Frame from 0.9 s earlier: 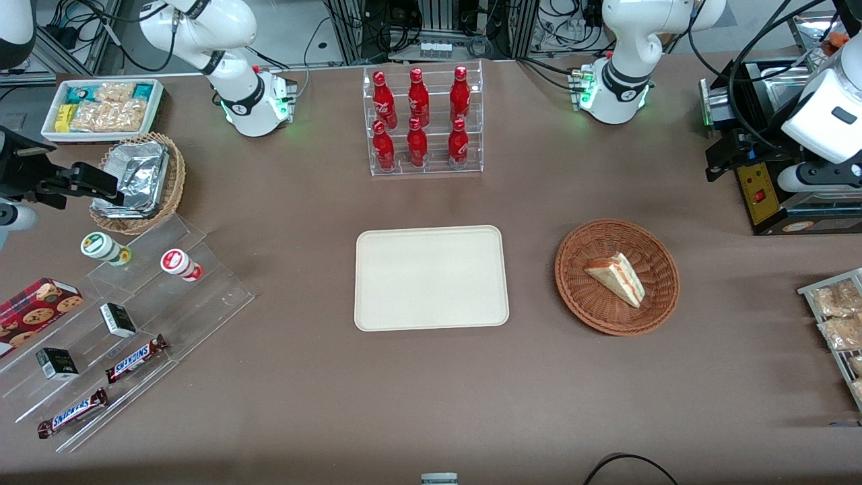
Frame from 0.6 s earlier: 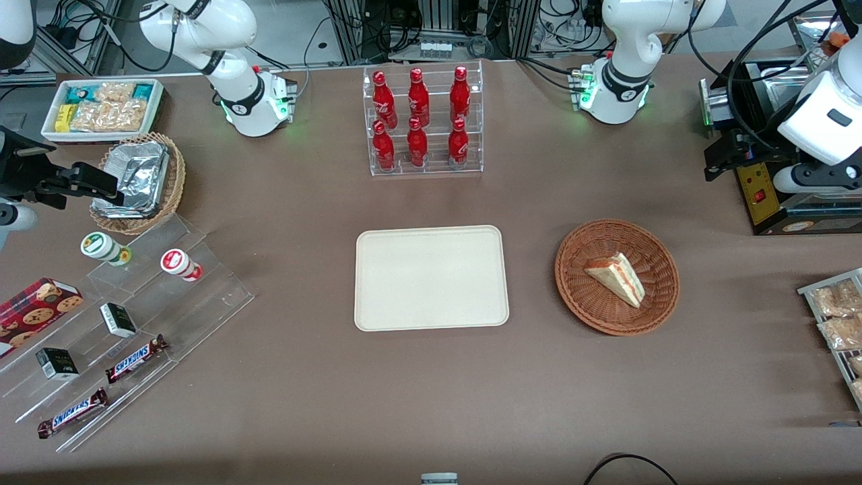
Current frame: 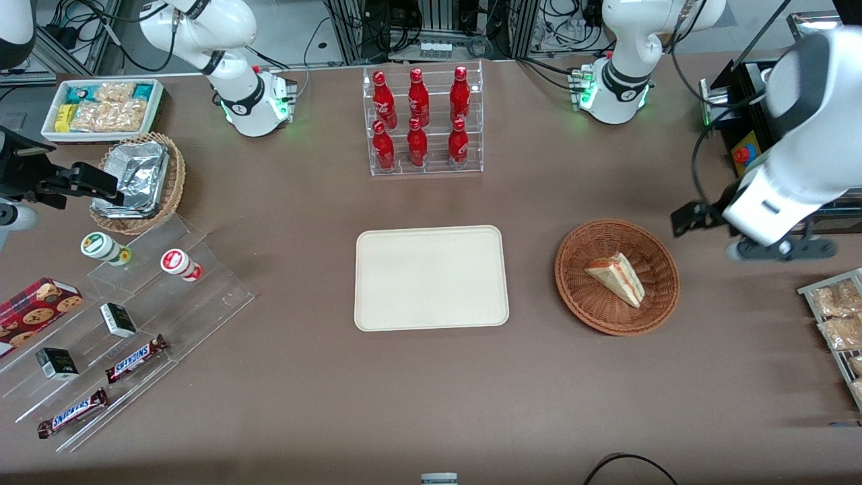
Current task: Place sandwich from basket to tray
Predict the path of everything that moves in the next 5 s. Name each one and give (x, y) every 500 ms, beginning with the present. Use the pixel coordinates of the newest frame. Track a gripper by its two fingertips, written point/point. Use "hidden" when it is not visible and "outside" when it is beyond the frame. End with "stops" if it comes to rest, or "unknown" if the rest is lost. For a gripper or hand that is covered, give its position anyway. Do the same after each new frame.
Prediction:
triangular sandwich: (617, 279) (617, 279) (617, 279) (625, 279) (633, 279) (620, 278) (525, 274) (452, 274) (425, 276) stops
gripper: (680, 229)/(731, 228) (633, 272)/(669, 256) (609, 273)/(633, 248) (602, 279)/(624, 254) (610, 277)/(619, 266) (630, 265)/(635, 260) (521, 244)/(529, 242) (443, 246)/(450, 246) (424, 256)/(430, 256) (426, 260)/(432, 260) (422, 263)/(436, 263)

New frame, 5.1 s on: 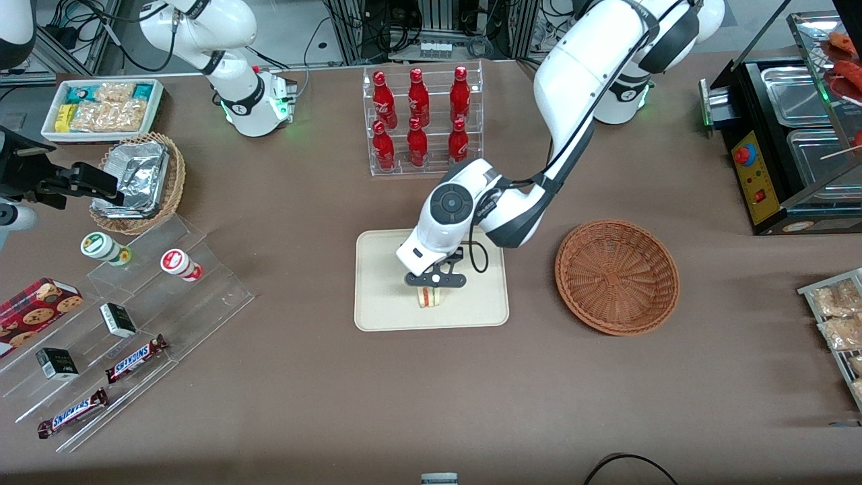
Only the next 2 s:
gripper: (418, 264)/(437, 264) (443, 257)/(486, 254) (589, 236)/(640, 225) (659, 208)/(715, 204) (735, 204)/(792, 203)

